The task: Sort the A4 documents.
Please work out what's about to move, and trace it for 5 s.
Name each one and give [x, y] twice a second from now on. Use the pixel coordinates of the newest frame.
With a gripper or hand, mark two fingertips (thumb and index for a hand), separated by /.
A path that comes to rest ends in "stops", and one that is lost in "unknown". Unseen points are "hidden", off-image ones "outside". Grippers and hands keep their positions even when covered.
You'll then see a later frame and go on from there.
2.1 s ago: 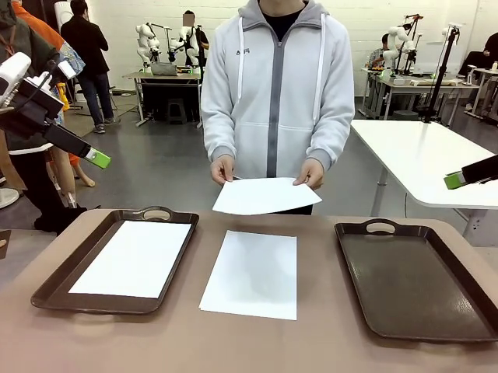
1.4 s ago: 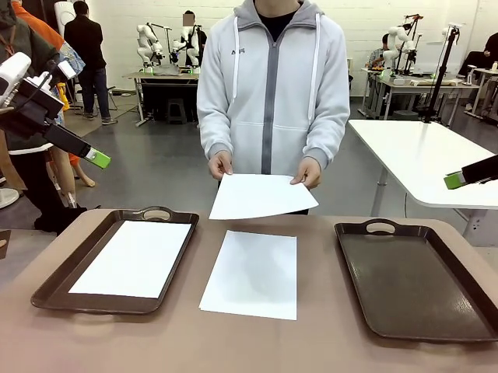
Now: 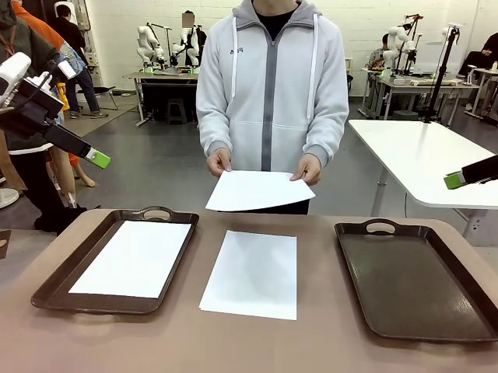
hand on the left: [229, 171]/[224, 174] [227, 171]/[223, 174] [212, 175]/[218, 181] [167, 194]/[140, 205] [169, 198]/[144, 210] [170, 194]/[145, 204] [172, 194]/[147, 206] [174, 195]/[150, 207] [175, 196]/[152, 208] stops
robot's left gripper: [106, 163]/[99, 158] [106, 163]/[99, 158] [106, 163]/[99, 158] [106, 163]/[99, 158] [106, 163]/[99, 158] [106, 163]/[99, 158] [122, 166]/[113, 168] [171, 161]/[160, 180] [200, 165]/[189, 194] [218, 160]/[211, 193] [234, 161]/[229, 195]

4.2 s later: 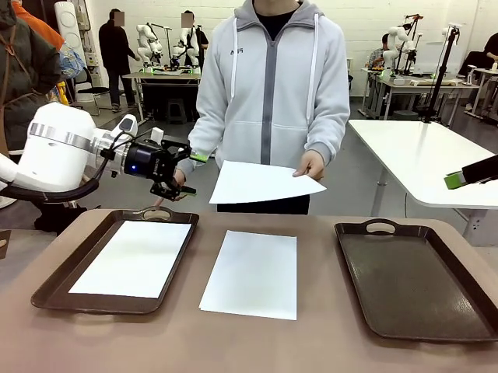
white A4 sheet: [262, 183] [262, 183] [262, 183] [263, 183] [264, 183] [265, 186] [266, 192] [266, 199] [264, 200] [259, 205] [241, 218]
hand on the right: [293, 176]/[305, 179] [292, 176]/[304, 179] [293, 175]/[305, 178] [294, 175]/[306, 178] [294, 175]/[306, 178] [294, 174]/[306, 179] [298, 173]/[305, 182] [303, 174]/[304, 186] [302, 180]/[303, 191] [300, 185]/[300, 194] [301, 196]/[303, 201]
robot's left gripper: [206, 161]/[197, 191] [227, 163]/[220, 197] [236, 160]/[231, 194] [235, 170]/[234, 187] [235, 176]/[235, 180] [235, 178]/[235, 179] [235, 178]/[235, 179] [235, 179]/[235, 179] [235, 179]/[235, 179] [235, 179]/[235, 179] [233, 183]/[232, 183]

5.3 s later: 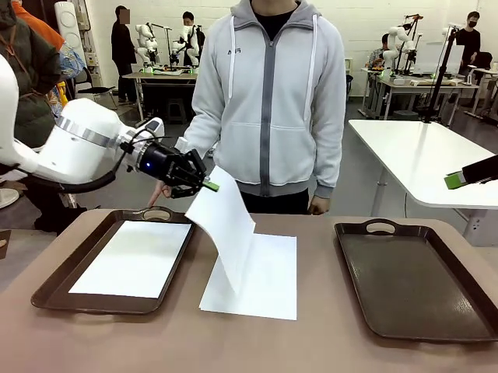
white A4 sheet: [226, 225] [171, 237] [148, 246] [137, 250] [134, 252] [132, 256] stops
robot's left gripper: [215, 191]/[215, 191] [161, 205]/[161, 206] [127, 218]/[126, 218] [123, 225]/[122, 225] [116, 231]/[116, 231] [114, 240]/[114, 240] [118, 234]/[107, 238] [120, 225]/[96, 231] [122, 218]/[95, 226] stops

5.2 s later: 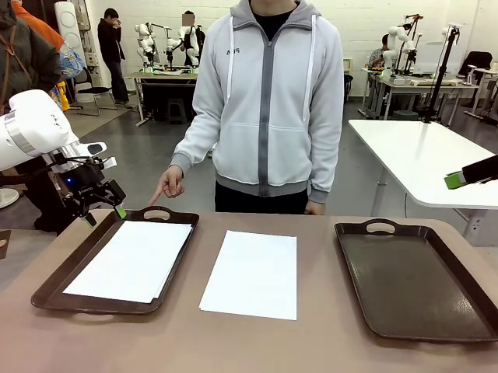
white A4 sheet: [254, 274] [254, 274] [254, 274] [254, 274] [254, 274] [254, 274] [254, 274] [253, 273] [251, 271] [249, 261] [250, 253]
hand on the left: [173, 194]/[149, 205] [184, 189]/[172, 192] [244, 195]/[247, 192] [227, 206]/[222, 210] [216, 210]/[210, 215] [219, 209]/[213, 214] [226, 200]/[221, 205] [229, 201]/[222, 206] [225, 225]/[216, 226] [225, 227]/[216, 229] [232, 223]/[219, 227]
hand on the right: [306, 212]/[310, 216] [304, 212]/[309, 216] [303, 212]/[307, 216] [305, 212]/[310, 216] [306, 212]/[310, 216] [302, 211]/[308, 214] [293, 202]/[301, 206] [292, 202]/[300, 207] [291, 225]/[301, 228] [290, 227]/[300, 230] [287, 221]/[296, 230]
robot's left gripper: [122, 218]/[95, 227] [124, 218]/[97, 227] [164, 207]/[141, 210] [165, 187]/[150, 185] [156, 172]/[140, 173] [163, 178]/[149, 178] [155, 176]/[143, 176] stops

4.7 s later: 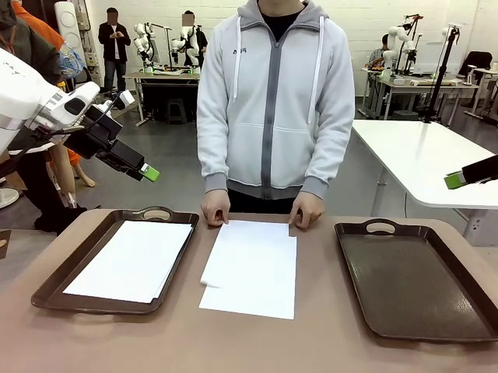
white A4 sheet: [249, 254] [251, 253] [256, 238] [266, 217] [270, 202] [265, 200] [263, 200] [260, 200] [260, 199] [267, 199] [270, 200]
hand on the left: [226, 223]/[218, 225] [236, 223]/[219, 229] [238, 211]/[227, 215] [242, 193]/[233, 197] [244, 182]/[236, 185] [241, 180]/[233, 184] [241, 180]/[233, 184] [241, 180]/[232, 184] [240, 181]/[232, 184] [242, 182]/[234, 185] [244, 182]/[236, 184]
hand on the right: [289, 223]/[299, 226] [285, 220]/[294, 232] [288, 210]/[298, 219] [296, 196]/[305, 201] [299, 187]/[309, 189] [296, 184]/[306, 186] [295, 184]/[305, 186] [294, 184]/[305, 186] [294, 182]/[304, 185] [337, 200]/[350, 205] [376, 211]/[394, 224]

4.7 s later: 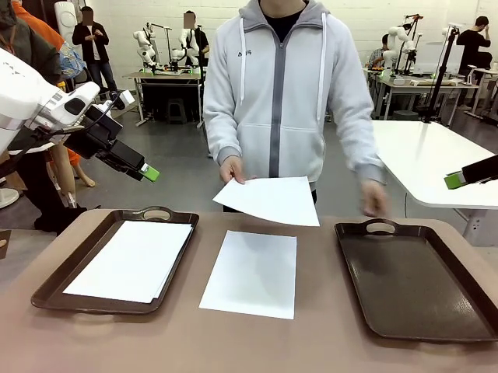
white A4 sheet: [272, 200] [270, 201] [266, 200] [258, 197] [256, 198] [257, 197] [258, 194] [258, 193] [260, 192] stops
hand on the left: [244, 183]/[236, 185] [245, 181]/[237, 183] [242, 179]/[240, 179] [234, 177]/[247, 171] [234, 177]/[247, 171] [234, 177]/[247, 170] [235, 176]/[248, 169] [236, 175]/[249, 168] stops
hand on the right: [366, 211]/[381, 218] [382, 210]/[402, 228] [388, 208]/[412, 232] [379, 205]/[404, 227] stops
robot's right gripper: [479, 178]/[449, 182] [479, 178]/[449, 182] [479, 178]/[449, 182] [477, 184]/[447, 187] [434, 210]/[408, 198] [378, 211]/[361, 185] [338, 215]/[323, 185] [312, 216]/[301, 183] [298, 206]/[289, 172] [298, 208]/[291, 173] [292, 203]/[287, 182]

